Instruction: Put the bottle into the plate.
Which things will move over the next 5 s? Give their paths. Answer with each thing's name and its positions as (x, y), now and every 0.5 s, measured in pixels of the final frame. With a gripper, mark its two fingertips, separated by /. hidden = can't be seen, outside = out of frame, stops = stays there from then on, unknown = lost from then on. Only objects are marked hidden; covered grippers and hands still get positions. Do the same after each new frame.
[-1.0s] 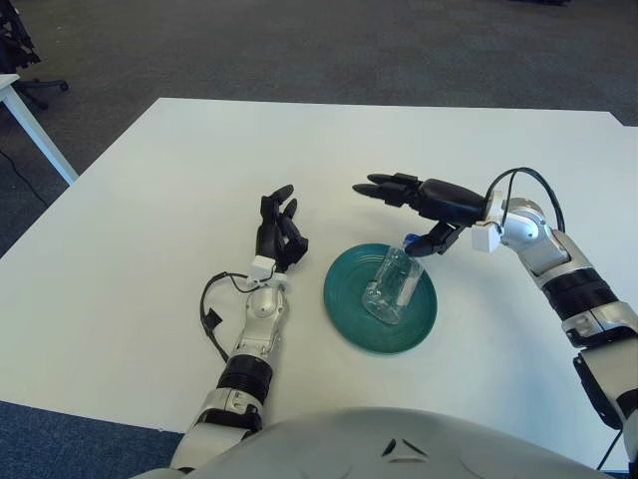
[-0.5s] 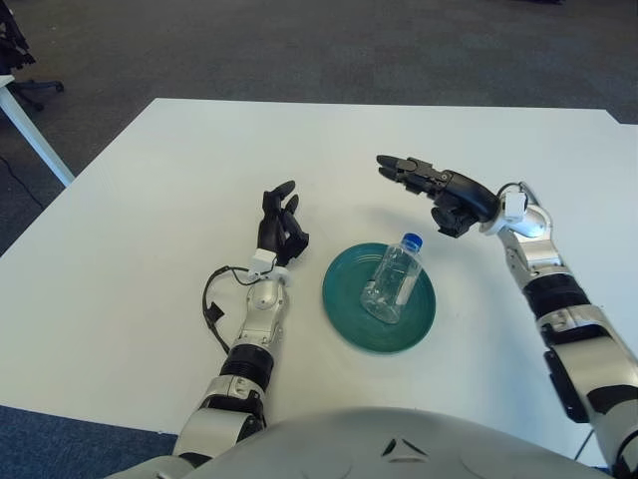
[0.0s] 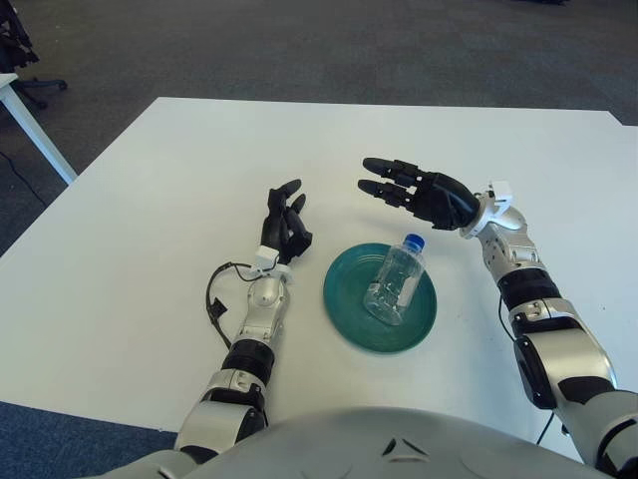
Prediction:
left gripper: (289, 211)/(300, 182) (284, 211)/(296, 182) (279, 211)/(291, 182) (274, 212)/(286, 183) (270, 213)/(282, 184) (266, 213)/(278, 185) (264, 213)/(277, 186) (264, 212)/(280, 188) (262, 214)/(276, 191) (261, 217)/(273, 192) (265, 220)/(273, 191)
right gripper: (423, 197)/(364, 162) (429, 182)/(372, 161) (436, 171)/(381, 161) (445, 177)/(395, 168) (452, 180)/(404, 170) (457, 180)/(411, 169) (464, 189)/(423, 175) (472, 214)/(441, 190) (478, 209)/(458, 186) (480, 203)/(469, 187) (469, 207)/(461, 196)

